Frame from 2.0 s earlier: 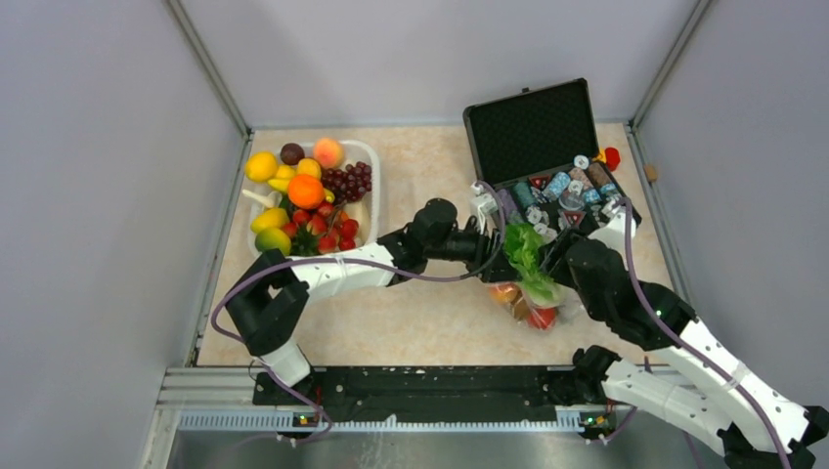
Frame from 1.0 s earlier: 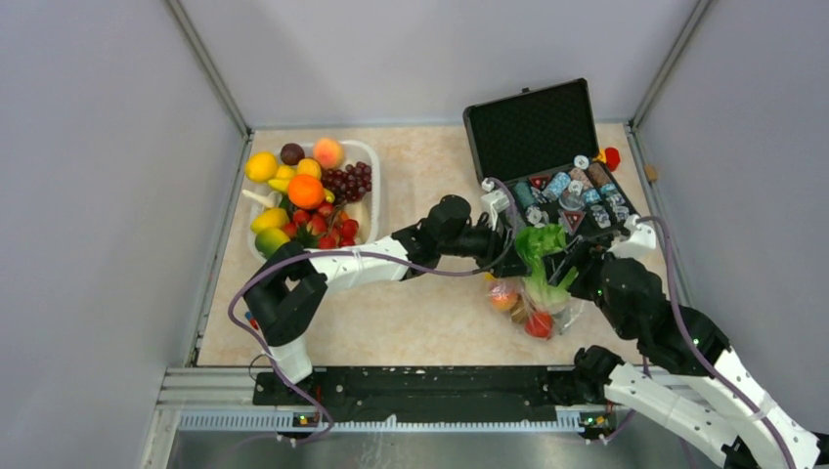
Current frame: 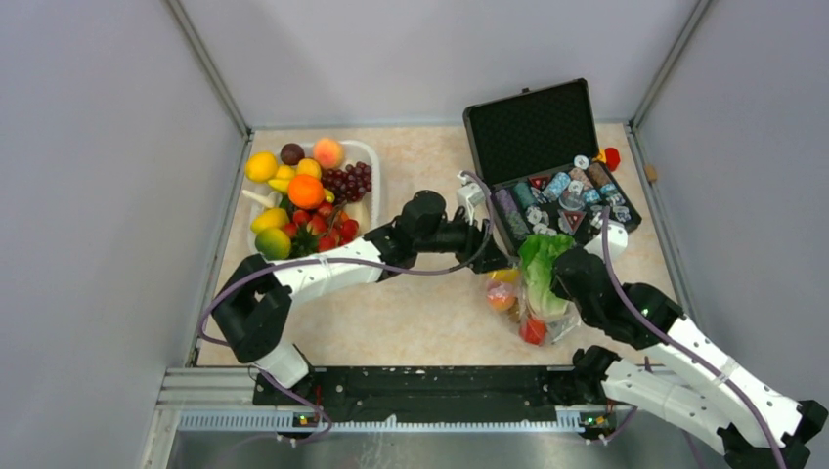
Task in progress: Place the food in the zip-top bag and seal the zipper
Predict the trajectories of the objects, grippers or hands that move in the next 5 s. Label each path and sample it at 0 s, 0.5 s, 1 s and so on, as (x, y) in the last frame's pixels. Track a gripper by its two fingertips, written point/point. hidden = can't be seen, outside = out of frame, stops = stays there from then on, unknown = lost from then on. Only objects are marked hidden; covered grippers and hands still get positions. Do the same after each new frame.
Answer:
clear zip-top bag with food: (534, 304) (540, 303) (541, 303) (541, 303) (541, 303) (541, 303) (541, 303) (543, 303) (533, 294) (499, 286) (494, 291)
green lettuce: (545, 275) (556, 276) (558, 276) (558, 276) (558, 276) (558, 276) (558, 276) (558, 276) (544, 255) (506, 255) (492, 259)
robot's left gripper: (499, 253)/(512, 265) (508, 280)/(520, 289) (526, 296)/(535, 296) (527, 299)/(539, 297) (530, 304)/(540, 302) (537, 302)/(546, 301) (536, 304)/(540, 303) (538, 306)/(538, 306) (531, 292)/(531, 292) (493, 228)/(493, 228) (461, 215)/(477, 218)
robot's right gripper: (556, 270)/(559, 271) (568, 273)/(570, 275) (570, 273)/(573, 274) (570, 273)/(573, 275) (569, 273)/(572, 275) (569, 273)/(572, 275) (568, 273)/(571, 274) (568, 273)/(570, 274) (553, 264)/(556, 265) (513, 258)/(516, 258) (497, 265)/(500, 264)

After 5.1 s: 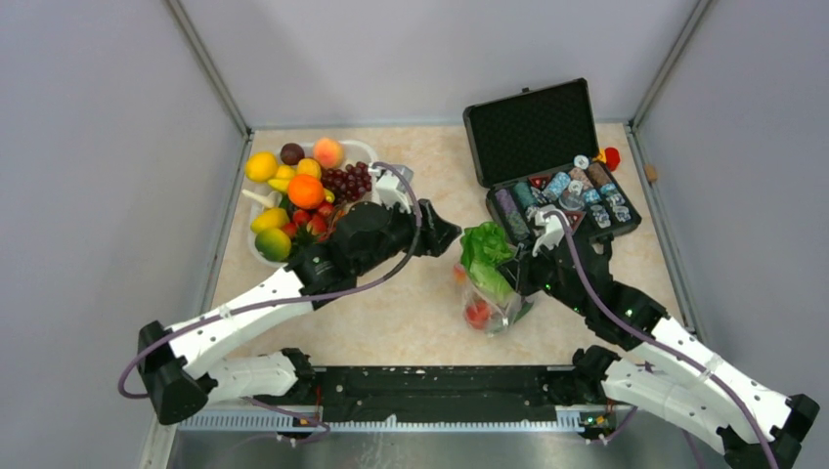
clear zip-top bag with food: (494, 293) (495, 293) (496, 293) (496, 293) (496, 292) (490, 285) (469, 260) (448, 241) (449, 233) (443, 234) (438, 234)
green lettuce: (488, 260) (491, 262) (496, 259) (496, 259) (496, 259) (492, 254) (482, 226) (472, 207) (461, 221) (459, 225) (457, 228)
robot's left gripper: (438, 224)/(461, 229) (459, 288)/(480, 297) (464, 290)/(489, 289) (474, 290)/(484, 288) (477, 293)/(486, 291) (472, 280)/(472, 280) (449, 224)/(449, 224) (450, 201)/(450, 201) (438, 192)/(438, 192) stops
robot's right gripper: (499, 264)/(502, 263) (502, 263)/(505, 262) (506, 263)/(509, 262) (505, 262)/(508, 261) (505, 262)/(508, 261) (499, 264)/(501, 263) (477, 260)/(482, 254) (468, 224)/(489, 211) (507, 195)/(530, 191) (487, 228)/(503, 226) (493, 228)/(493, 228)

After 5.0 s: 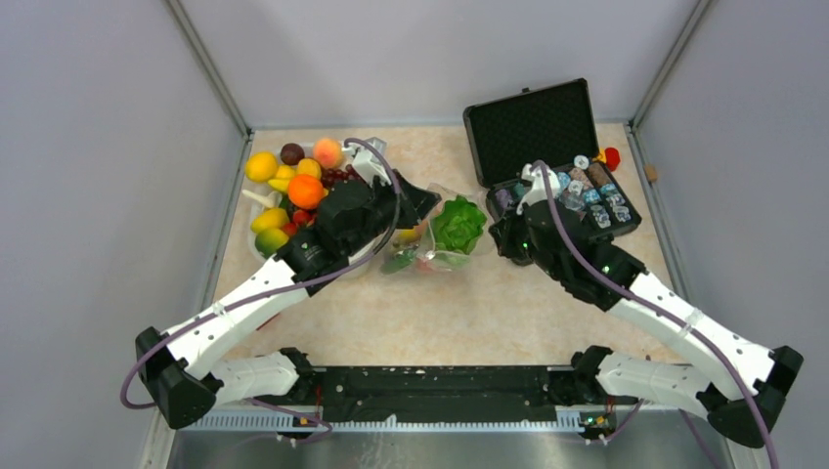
clear zip-top bag with food: (438, 234) (463, 229) (457, 234) (467, 247) (467, 281) (459, 301) stops
green lettuce: (457, 228) (462, 213) (456, 226) (467, 251) (467, 287) (452, 299) (454, 304) (454, 309) (453, 311) (452, 311) (450, 305)
robot's left gripper: (439, 195)/(439, 195) (409, 192)/(409, 192) (441, 216)/(441, 216) (417, 210)/(442, 229) (384, 199)/(414, 226) (413, 235)/(424, 281) (411, 236)/(420, 284) (423, 258)/(418, 302) (433, 270)/(431, 281) (434, 270)/(431, 287) (432, 277)/(432, 277)
robot's right gripper: (492, 226)/(492, 226) (492, 186)/(492, 186) (479, 185)/(479, 185) (469, 202)/(469, 202) (469, 230)/(469, 230) (461, 253)/(461, 253) (463, 260)/(463, 260) (464, 265)/(464, 265) (463, 267)/(463, 267) (461, 265)/(461, 265) (459, 261)/(459, 261)

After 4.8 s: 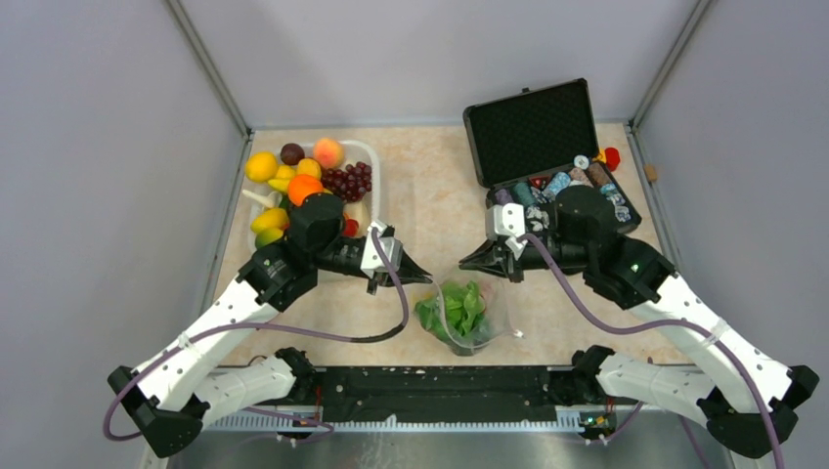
clear zip-top bag with food: (460, 311) (457, 295) (454, 278) (446, 267) (444, 264) (443, 264) (443, 262) (443, 259) (442, 253) stops
green lettuce: (452, 310) (447, 294) (442, 279) (436, 265) (435, 262) stops
robot's left gripper: (433, 279)/(433, 279) (432, 265)/(432, 265) (427, 229)/(427, 229) (413, 211)/(413, 211) (410, 209)/(410, 209) (409, 208)/(409, 208) (409, 208)/(409, 208) (404, 205)/(404, 205) (395, 210)/(395, 210) stops
robot's right gripper: (459, 264)/(459, 264) (459, 259)/(461, 244) (510, 205)/(539, 193) (522, 239)/(542, 234) (508, 256)/(513, 248) (496, 274)/(499, 263) (495, 261)/(497, 257) (501, 252)/(501, 252) (506, 239)/(508, 236) (489, 252)/(502, 233) (490, 246)/(497, 232)

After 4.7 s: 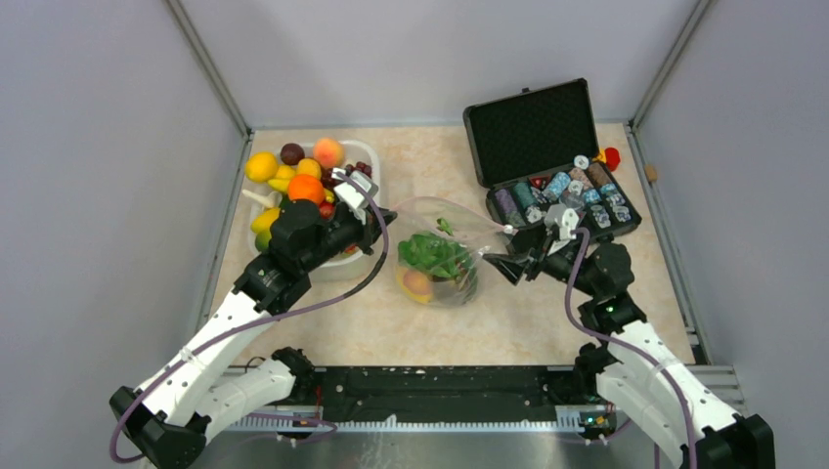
robot's left gripper: (396, 213)/(396, 213) (397, 214)/(397, 214) (395, 212)/(398, 215) (394, 174)/(421, 212) (488, 204)/(492, 247) (504, 227)/(505, 256) (507, 240)/(506, 252) (508, 250)/(508, 250) (503, 247)/(503, 247) (492, 248)/(492, 248) (491, 248)/(491, 248)
robot's right gripper: (485, 252)/(496, 232) (490, 243)/(494, 235) (495, 239)/(495, 239) (493, 240)/(493, 240) (492, 245)/(492, 245) (492, 249)/(492, 249) (492, 250)/(492, 250) (492, 251)/(492, 251) (493, 251)/(493, 251) (489, 258)/(493, 247) (485, 248)/(485, 248)

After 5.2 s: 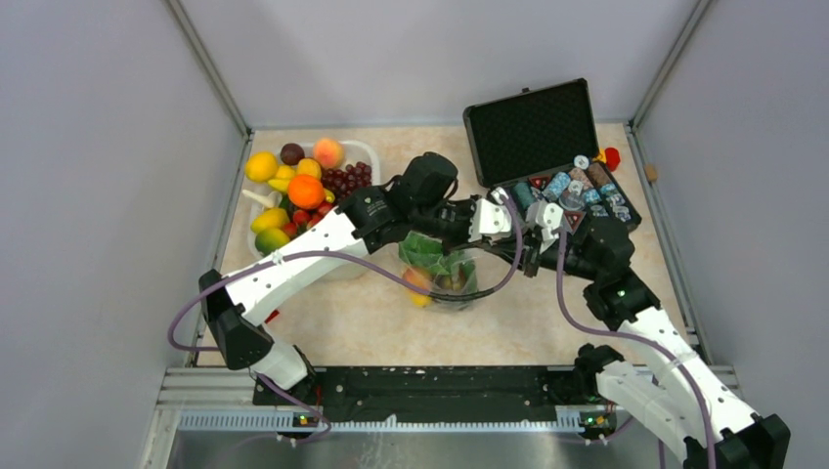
clear zip-top bag with food: (440, 258) (440, 259) (441, 263) (443, 268) (444, 273) (443, 276) (447, 276) stops
green lettuce: (434, 254) (434, 255) (435, 258) (437, 264) (437, 268) (436, 270) (442, 270) (449, 270) stops
robot's left gripper: (491, 246)/(491, 246) (489, 244)/(489, 244) (476, 244)/(476, 244) (477, 247)/(477, 247) (478, 245)/(478, 245) (443, 237)/(443, 237) (447, 237)/(447, 237) (459, 239)/(459, 239) (453, 241)/(453, 241) (422, 239)/(422, 239) (399, 238)/(399, 238)
robot's right gripper: (485, 246)/(485, 246) (487, 244)/(487, 244) (490, 245)/(490, 245) (484, 255)/(491, 235) (483, 244)/(483, 244) (494, 245)/(495, 244) (479, 240)/(488, 213) (465, 246)/(466, 236) (469, 242)/(469, 242) (472, 236)/(472, 236) (472, 235)/(472, 235)

